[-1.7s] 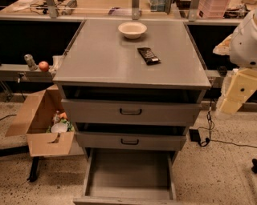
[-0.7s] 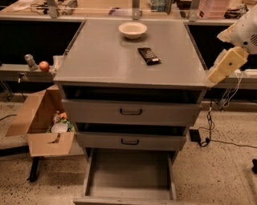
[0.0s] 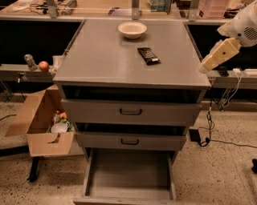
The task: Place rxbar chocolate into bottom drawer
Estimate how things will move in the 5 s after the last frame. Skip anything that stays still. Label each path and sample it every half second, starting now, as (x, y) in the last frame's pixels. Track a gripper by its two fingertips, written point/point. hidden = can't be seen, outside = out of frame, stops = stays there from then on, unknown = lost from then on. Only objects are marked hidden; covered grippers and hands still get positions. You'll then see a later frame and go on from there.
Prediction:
robot gripper with yellow fingers: (201, 71)/(202, 62) (189, 64)/(190, 58) (177, 60)/(178, 56) (165, 57)/(166, 54) (153, 54)/(155, 51) (148, 53)/(150, 50) (141, 52)/(143, 49) (136, 53)/(139, 50) (137, 57)/(141, 52) (139, 56)/(144, 51) (144, 53)/(150, 48)

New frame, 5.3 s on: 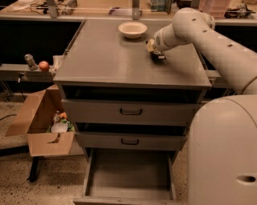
black RXBAR chocolate bar: (156, 50) (156, 43) (154, 41) (149, 43) (139, 51) (127, 59) (127, 60) (120, 79) (118, 96) (119, 113) (120, 125)
robot gripper with yellow fingers: (149, 50)/(155, 45) (148, 42)/(153, 38) (146, 40)/(151, 36) (141, 41)/(146, 37) (131, 49)/(136, 42) (118, 59)/(121, 49) (118, 60)/(121, 49) (111, 81)/(113, 68) (110, 100)/(111, 86) (112, 118)/(112, 103) (112, 129)/(112, 115)

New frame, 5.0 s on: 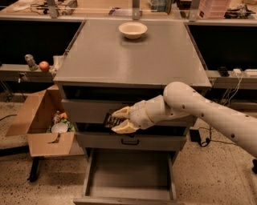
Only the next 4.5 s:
black RXBAR chocolate bar: (120, 125) (129, 143) (138, 158) (142, 167) (142, 169) (143, 171) (144, 175) (145, 177) (145, 179) (144, 181)
robot gripper with yellow fingers: (112, 129)/(112, 115) (122, 148)/(122, 134) (130, 162)/(131, 148) (135, 170)/(136, 157) (135, 171)/(137, 159) (136, 173)/(138, 162) (137, 177)/(141, 166) (138, 177)/(143, 168) (138, 179)/(143, 171) (138, 181)/(143, 173)

